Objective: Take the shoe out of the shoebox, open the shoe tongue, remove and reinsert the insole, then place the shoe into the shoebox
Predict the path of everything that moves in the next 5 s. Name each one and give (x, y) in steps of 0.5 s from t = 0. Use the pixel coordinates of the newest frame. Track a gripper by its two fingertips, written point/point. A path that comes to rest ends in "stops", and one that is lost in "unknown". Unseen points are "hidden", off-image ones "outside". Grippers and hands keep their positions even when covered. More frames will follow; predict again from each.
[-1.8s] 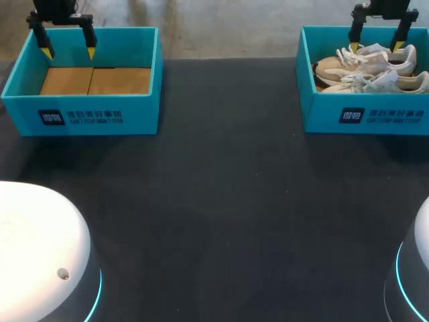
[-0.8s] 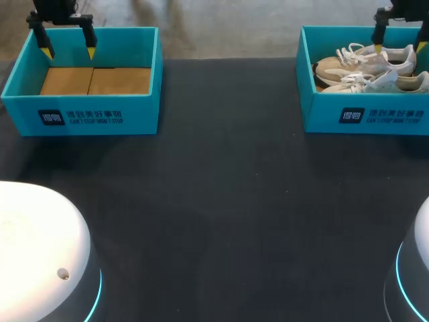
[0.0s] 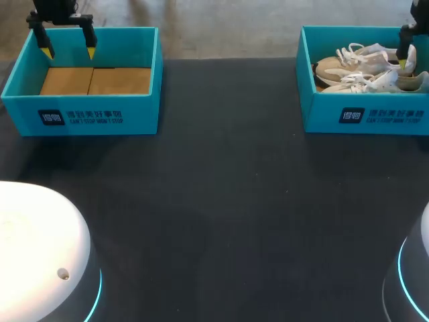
white sneaker: (375, 91) (375, 91) (375, 91) (375, 91) (375, 90) (375, 87) (375, 77) (374, 65) (374, 53) (359, 54) (336, 60)
robot's right gripper: (403, 67)/outside (410, 74)/outside (418, 79)/outside (417, 83)/outside (420, 87)/(428, 86) (423, 85)/(427, 85) (426, 74)/outside outside outside (425, 31)/outside (403, 43)/(407, 42)

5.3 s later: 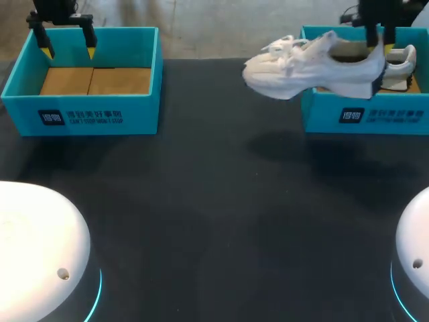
white sneaker: (314, 69) (288, 106) (263, 136) (255, 152) (246, 168) (239, 181) stops
robot's right gripper: (381, 53)/(385, 53) (351, 89)/(355, 89) (326, 123)/(330, 123) (309, 148)/(313, 147) (297, 163)/(300, 163) (293, 174)/(297, 174) (293, 176)/(297, 176) (280, 165)/(311, 163) (291, 138)/(331, 133) (315, 126)/(353, 115) (322, 125)/(359, 114)

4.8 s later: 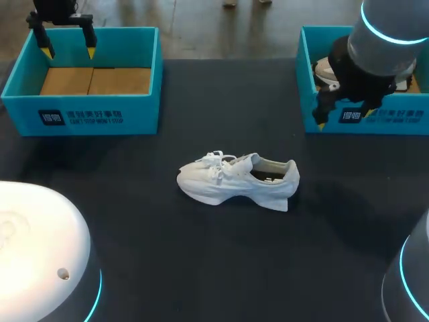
robot's right gripper: (322, 126)/(359, 115) (327, 121)/(361, 107) (347, 115)/(377, 94) (377, 122)/(397, 99) (377, 140)/(387, 116) (374, 153)/(382, 127) (358, 172)/(361, 142) (358, 183)/(361, 154) (357, 193)/(361, 164) stops

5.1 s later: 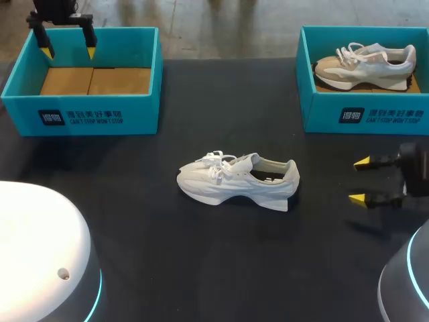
robot's left gripper: (55, 56)/(90, 55) (55, 56)/(90, 55) (55, 56)/(90, 55) (55, 56)/(90, 55) (55, 56)/(90, 55) (55, 56)/(90, 55) (55, 56)/(90, 55) (55, 56)/(90, 55) (59, 53)/(94, 52) (78, 52)/(112, 53) (114, 62)/(149, 65)
robot's right gripper: (352, 197)/(356, 168) (329, 199)/(337, 172) (301, 200)/(310, 173) (286, 200)/(296, 175) (278, 199)/(288, 175) (273, 199)/(282, 175) (272, 196)/(279, 176) stops

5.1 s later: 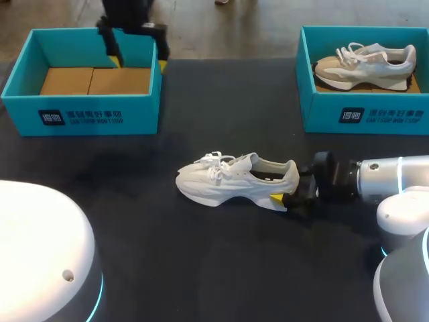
robot's left gripper: (122, 64)/(158, 67) (163, 83)/(201, 85) (171, 90)/(209, 90) (189, 102)/(227, 101) (218, 122)/(255, 126) (228, 140)/(264, 148) (227, 150)/(262, 162) (228, 152)/(261, 166) (232, 156)/(250, 164) (238, 157)/(239, 158) (225, 152)/(226, 152)

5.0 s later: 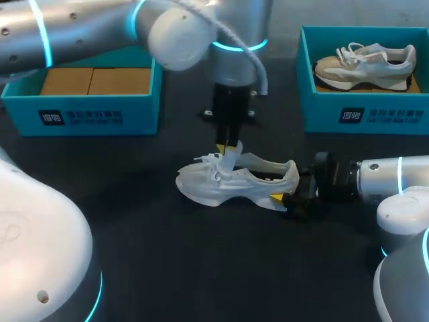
robot's left gripper: (226, 152)/(228, 152) (210, 155)/(211, 155) (201, 159)/(202, 158) (188, 160)/(190, 159) (185, 161)/(190, 157) (181, 145)/(205, 136) (198, 123)/(212, 126) (215, 120)/(215, 120) (215, 122)/(215, 122) (234, 125)/(233, 125) (243, 142)/(243, 142)

